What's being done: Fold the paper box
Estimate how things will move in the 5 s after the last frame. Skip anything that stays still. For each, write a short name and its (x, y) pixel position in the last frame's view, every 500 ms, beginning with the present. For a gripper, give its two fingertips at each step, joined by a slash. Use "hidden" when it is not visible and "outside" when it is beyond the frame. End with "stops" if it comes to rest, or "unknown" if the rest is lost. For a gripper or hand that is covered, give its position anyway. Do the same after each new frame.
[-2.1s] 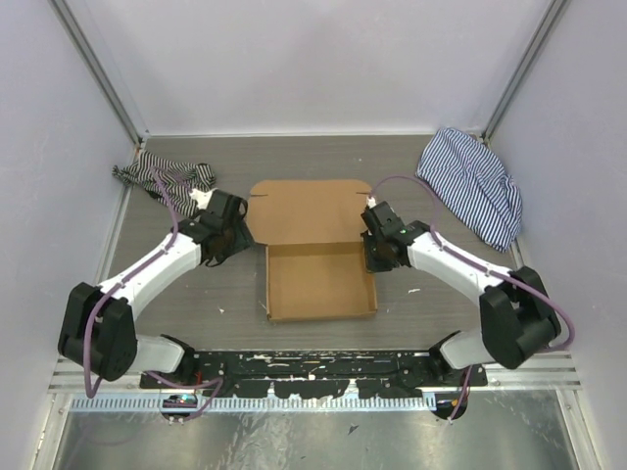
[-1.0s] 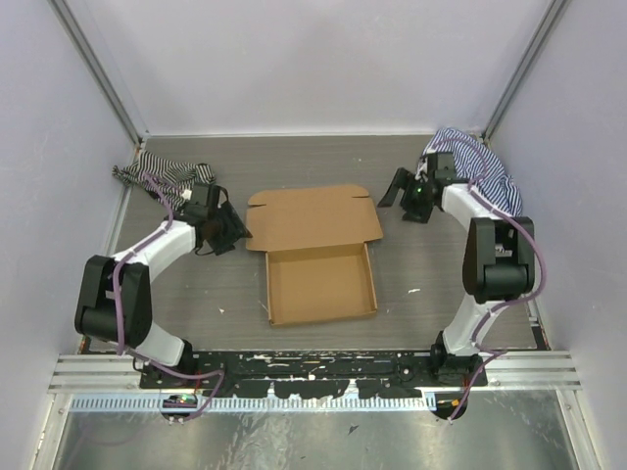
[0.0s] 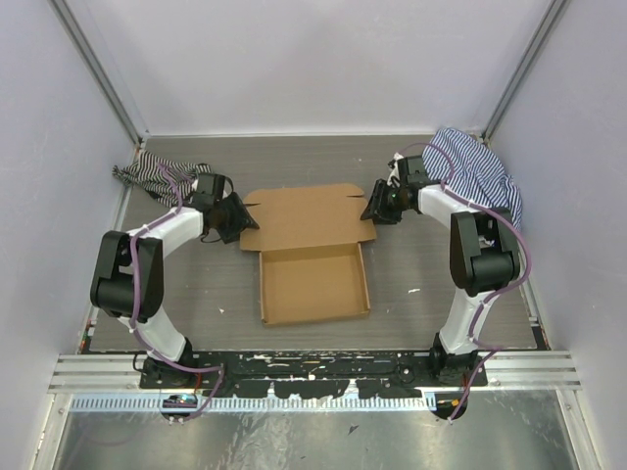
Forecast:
brown cardboard box: (311, 254) (310, 255) (311, 257) (312, 259) (315, 261) (314, 252) (302, 242) (295, 247) (298, 261) (297, 282) (297, 283)
robot's left gripper: (244, 235)/(257, 226) (245, 228)/(258, 220) (255, 223)/(268, 215) (266, 221)/(279, 215) (271, 224)/(284, 218) (273, 229)/(288, 224) (273, 220)/(289, 217) (267, 220)/(283, 218) (266, 274)/(279, 273) (239, 293)/(255, 291) (225, 298)/(240, 296)
robot's right gripper: (361, 218)/(371, 222) (358, 212)/(368, 215) (347, 212)/(358, 214) (336, 218)/(347, 218) (334, 219)/(346, 220) (335, 225)/(345, 225) (333, 235)/(344, 234) (342, 221)/(354, 220) (357, 271)/(369, 269) (361, 287)/(380, 286) (352, 301)/(369, 299)

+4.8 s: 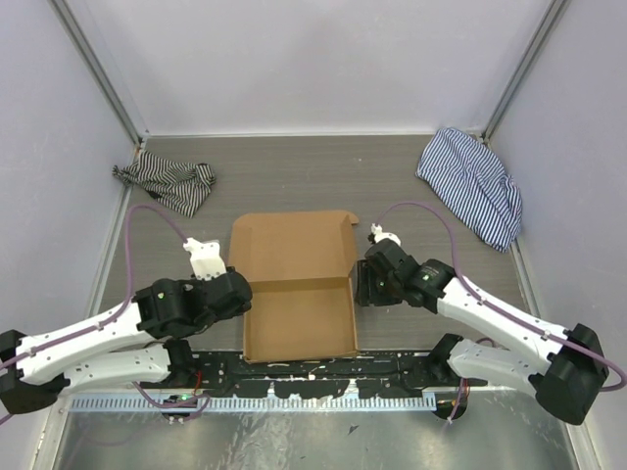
brown cardboard box: (297, 283) (298, 284) (315, 246) (323, 228) (322, 228) (321, 227) (320, 227) (320, 227) (319, 227) (318, 225) (313, 238)
robot's left gripper: (227, 300)/(242, 298) (225, 298)/(240, 296) (231, 274)/(249, 270) (241, 195)/(256, 188) (249, 189)/(261, 183) (252, 180)/(264, 176) (246, 185)/(258, 180) (244, 173)/(257, 169) (241, 154)/(256, 151) (248, 154)/(263, 155) (264, 133)/(275, 139)
robot's right gripper: (357, 300)/(374, 298) (353, 297)/(357, 297) (363, 259)/(365, 259) (356, 230)/(383, 228) (373, 181)/(393, 185) (369, 189)/(373, 190) (376, 193)/(377, 193) (379, 178)/(380, 178) (376, 192)/(377, 191) (372, 188)/(372, 187) (362, 193)/(363, 193)

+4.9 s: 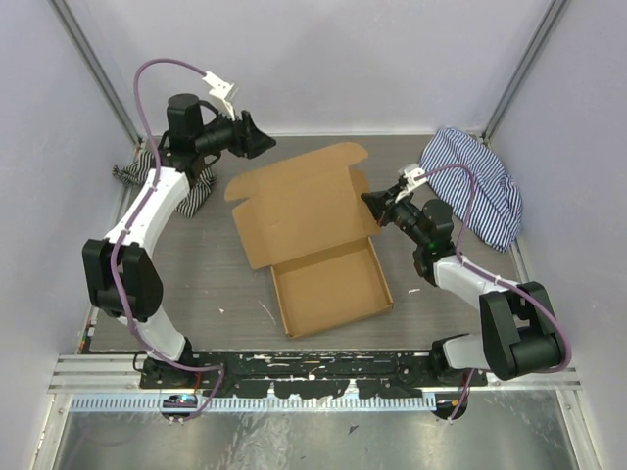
brown cardboard box: (313, 238) (313, 238) (313, 238) (318, 241) (318, 229) (321, 232) (323, 231) (323, 229) (319, 218) stops
robot's left gripper: (263, 135)/(274, 141) (275, 149)/(282, 155) (278, 161)/(285, 166) (292, 178)/(292, 178) (305, 174)/(305, 174) (321, 191)/(321, 191) (318, 194)/(318, 194) (317, 187)/(317, 187) (308, 172)/(308, 172) stops
robot's right gripper: (363, 193)/(364, 193) (361, 193)/(362, 193) (361, 193)/(361, 193) (362, 191)/(362, 191) (367, 185)/(379, 182) (378, 201)/(390, 199) (375, 213)/(385, 212) (372, 206)/(387, 204) (365, 198)/(376, 194) (367, 184)/(381, 178) (360, 175)/(365, 172)

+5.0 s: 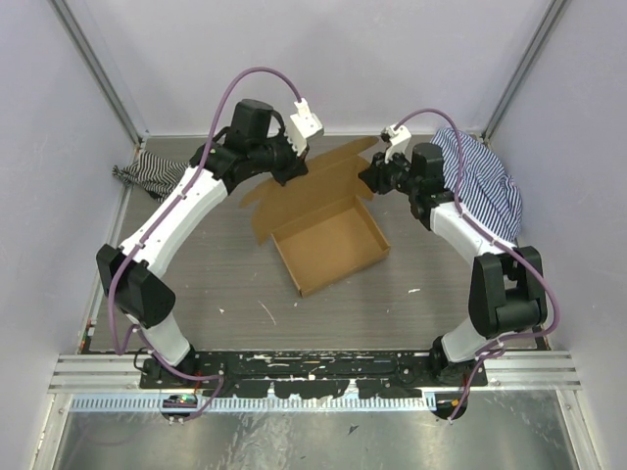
brown cardboard box: (318, 217) (315, 220) (319, 210) (319, 208) (320, 211) (319, 212) (317, 211) stops
robot's left gripper: (306, 170)/(306, 170) (303, 167)/(303, 167) (249, 145)/(274, 156) (226, 185)/(250, 189) (242, 196)/(264, 199) (262, 200)/(268, 200) (237, 194)/(261, 196) (243, 188)/(266, 192) (235, 179)/(258, 182) (258, 175)/(264, 176) (262, 185)/(262, 185)
robot's right gripper: (360, 174)/(364, 172) (356, 177)/(357, 177) (370, 181)/(371, 181) (372, 182)/(373, 182) (372, 183)/(373, 183) (371, 187)/(372, 187) (371, 187)/(371, 187) (369, 188)/(370, 188) (367, 190)/(368, 190) (366, 191)/(367, 190) (370, 187)/(371, 186)

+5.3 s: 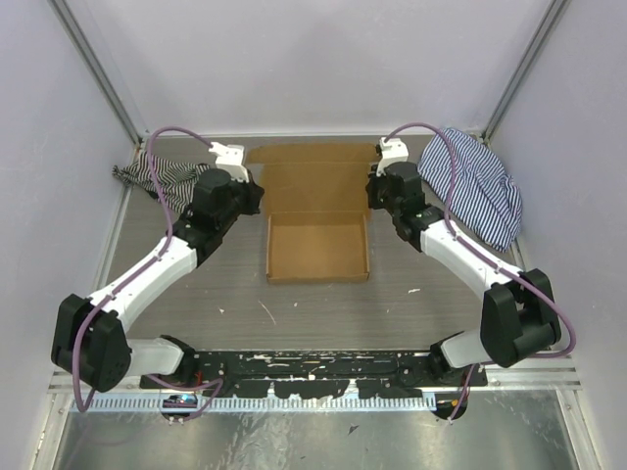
brown cardboard box: (316, 211) (319, 224) (320, 239) (320, 250) (319, 258) (319, 259) (319, 261) (318, 265) (317, 265) (317, 265) (323, 257)
robot's left gripper: (263, 190)/(263, 190) (266, 209)/(266, 209) (272, 231)/(272, 231) (266, 264)/(270, 265) (261, 289)/(266, 290) (251, 265)/(260, 266) (277, 256)/(286, 257) (283, 280)/(290, 281) (241, 252)/(266, 251) (245, 277)/(267, 276) (261, 259)/(283, 259)
robot's right gripper: (367, 187)/(368, 187) (370, 199)/(371, 199) (371, 217)/(372, 217) (364, 247)/(371, 246) (375, 273)/(384, 272) (378, 240)/(393, 240) (349, 248)/(361, 247) (342, 263)/(350, 262) (353, 242)/(377, 244) (351, 252)/(378, 254) (346, 249)/(370, 251)

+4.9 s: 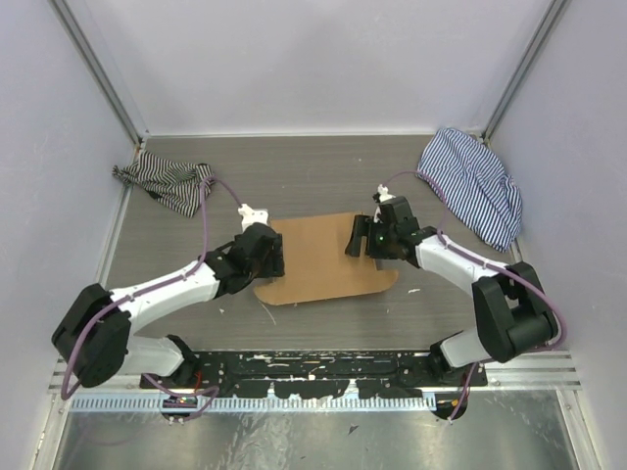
brown cardboard box: (323, 259) (318, 241) (315, 229) stops
robot's left gripper: (260, 263)/(282, 263) (269, 237)/(289, 236) (266, 219)/(286, 218) (244, 214)/(266, 212) (245, 246)/(268, 245) (254, 254)/(277, 253) (253, 246)/(278, 247) (261, 249)/(283, 250) (264, 257)/(286, 258) (265, 264)/(286, 265) (268, 265)/(288, 265)
robot's right gripper: (347, 251)/(371, 253) (342, 232)/(364, 234) (339, 221)/(362, 225) (355, 200)/(386, 207) (351, 242)/(381, 243) (348, 247)/(379, 248) (348, 250)/(379, 250) (343, 249)/(373, 248) (337, 255)/(367, 253) (339, 260)/(369, 257) (337, 263)/(367, 260)

